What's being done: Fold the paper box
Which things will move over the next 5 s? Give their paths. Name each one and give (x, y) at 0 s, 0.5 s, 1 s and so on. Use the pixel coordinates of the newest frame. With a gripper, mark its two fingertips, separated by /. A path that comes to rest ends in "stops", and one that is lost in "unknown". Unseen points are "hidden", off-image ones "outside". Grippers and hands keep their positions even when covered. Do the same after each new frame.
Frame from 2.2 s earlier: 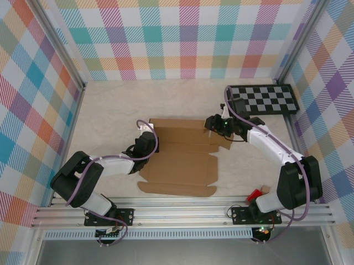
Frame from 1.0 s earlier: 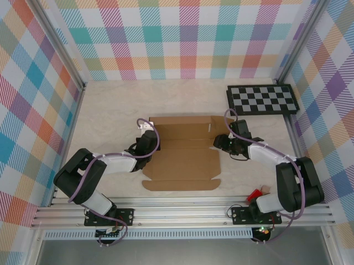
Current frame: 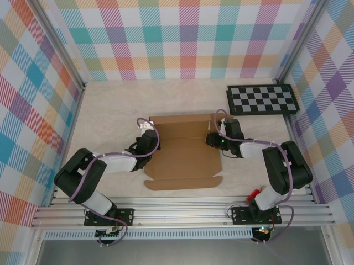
robot's right gripper: (206, 139)/(210, 140) (202, 139)/(206, 140) (199, 137)/(205, 139) (207, 134)/(215, 135) (250, 117)/(261, 121) (231, 122)/(239, 122) (219, 127)/(226, 125) (206, 136)/(212, 132) (208, 134)/(214, 131) (201, 133)/(208, 128) (208, 131)/(215, 125)

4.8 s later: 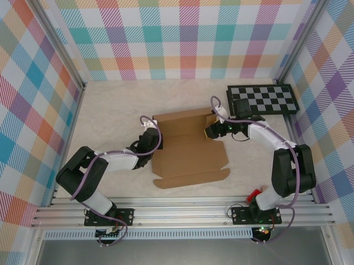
robot's right gripper: (204, 132)/(211, 127) (221, 121)/(231, 114) (240, 123)/(251, 120) (221, 131)/(228, 126) (213, 135)/(219, 128) (209, 131)/(216, 124) (209, 126)/(216, 121) (213, 119)/(213, 119) (212, 119)/(212, 119) (207, 127)/(212, 126) (209, 134)/(217, 134)

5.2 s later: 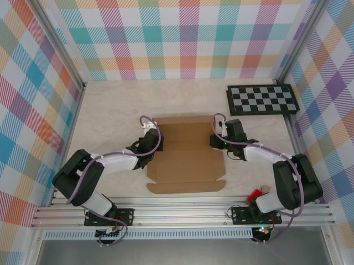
robot's left gripper: (154, 136)/(155, 136) (154, 136)/(155, 136) (153, 136)/(154, 136) (153, 135)/(154, 135) (153, 136)/(154, 136) (154, 136)/(155, 136) (151, 136)/(165, 138) (143, 121)/(154, 119) (155, 125)/(159, 123) (156, 123)/(158, 122) (156, 120)/(160, 120)
robot's right gripper: (212, 139)/(220, 139) (209, 133)/(215, 132) (209, 129)/(214, 129) (209, 129)/(221, 128) (210, 115)/(221, 116) (209, 125)/(217, 127) (212, 128)/(219, 129) (212, 128)/(220, 128) (210, 130)/(218, 130) (214, 130)/(218, 130) (215, 125)/(226, 126)

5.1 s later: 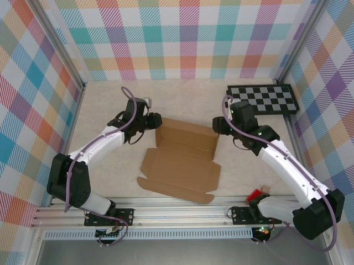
brown cardboard box: (182, 161) (182, 161) (181, 161) (183, 154) (185, 136) (188, 128) (189, 127) (189, 128) (187, 134) (186, 139) (186, 142)
robot's left gripper: (155, 121)/(160, 120) (133, 125)/(142, 124) (127, 156)/(135, 155) (128, 156)/(136, 154) (132, 149)/(141, 147) (136, 153)/(149, 148) (145, 123)/(160, 119) (167, 118)/(169, 118) (168, 119)/(168, 119) (168, 123)/(168, 123) (166, 123)/(167, 123)
robot's right gripper: (215, 122)/(227, 121) (193, 126)/(200, 116) (176, 140)/(179, 126) (182, 120)/(189, 108) (206, 116)/(217, 113) (207, 128)/(218, 130) (207, 134)/(218, 138) (208, 133)/(219, 137) (219, 120)/(232, 118) (210, 118)/(217, 110) (213, 122)/(216, 117)

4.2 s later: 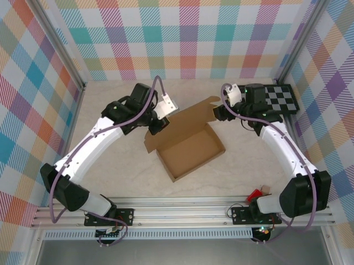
brown cardboard box: (186, 137) (186, 140) (186, 143) (187, 139) (189, 133) (189, 131) (189, 131) (191, 128) (190, 115) (192, 128) (193, 140)
robot's left gripper: (168, 121)/(168, 122) (166, 123)/(167, 123) (167, 124)/(167, 124) (161, 110)/(169, 119) (131, 119)/(144, 122) (144, 114)/(153, 117) (152, 113)/(155, 115) (162, 112)/(162, 112) (161, 103)/(161, 103) (165, 118)/(165, 118) (162, 133)/(162, 134)
robot's right gripper: (215, 109)/(226, 102) (212, 123)/(217, 115) (213, 120)/(217, 115) (216, 119)/(216, 119) (224, 115)/(224, 115) (222, 116)/(222, 116) (222, 116)/(222, 116) (225, 116)/(225, 116) (222, 102)/(222, 102) (221, 112)/(221, 112) (223, 125)/(223, 125)

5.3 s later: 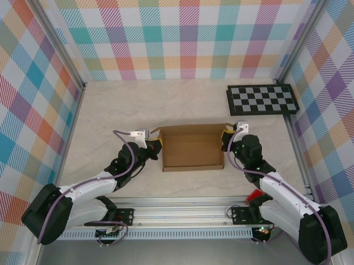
brown cardboard box: (193, 147) (191, 149) (191, 143) (190, 143) (189, 142) (189, 137) (190, 131) (188, 135) (188, 143) (190, 147) (195, 136)
robot's left gripper: (161, 140)/(161, 140) (162, 141)/(162, 141) (163, 136)/(163, 136) (159, 139)/(159, 139) (154, 142)/(154, 142) (155, 131)/(156, 131) (158, 127)/(158, 128) (158, 129)/(158, 129) (154, 138)/(155, 138) (153, 142)/(158, 143) (133, 139)/(146, 138)
robot's right gripper: (224, 131)/(224, 131) (223, 134)/(223, 134) (222, 124)/(222, 124) (222, 127)/(222, 127) (218, 123)/(218, 123) (215, 115)/(215, 115) (217, 112)/(217, 112) (219, 120)/(219, 120) (219, 127)/(219, 127) (221, 136)/(221, 136) (227, 136)/(227, 136)

